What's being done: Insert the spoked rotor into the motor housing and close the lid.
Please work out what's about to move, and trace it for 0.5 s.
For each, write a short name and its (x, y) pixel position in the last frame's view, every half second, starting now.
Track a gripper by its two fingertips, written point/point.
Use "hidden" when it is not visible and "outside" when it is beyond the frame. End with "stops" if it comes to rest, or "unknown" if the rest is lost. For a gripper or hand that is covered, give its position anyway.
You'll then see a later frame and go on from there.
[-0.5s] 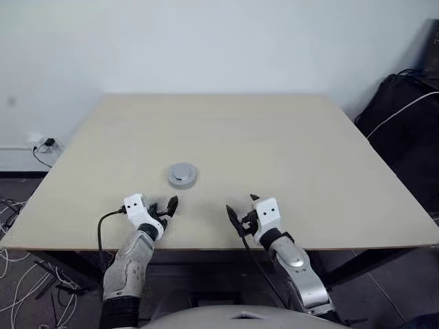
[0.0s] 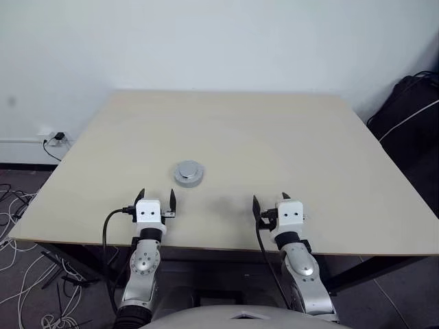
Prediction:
left gripper: (144, 188)/(172, 188) (154, 186)/(181, 188)
right gripper: (254, 195)/(282, 192) (276, 198)/(307, 202)

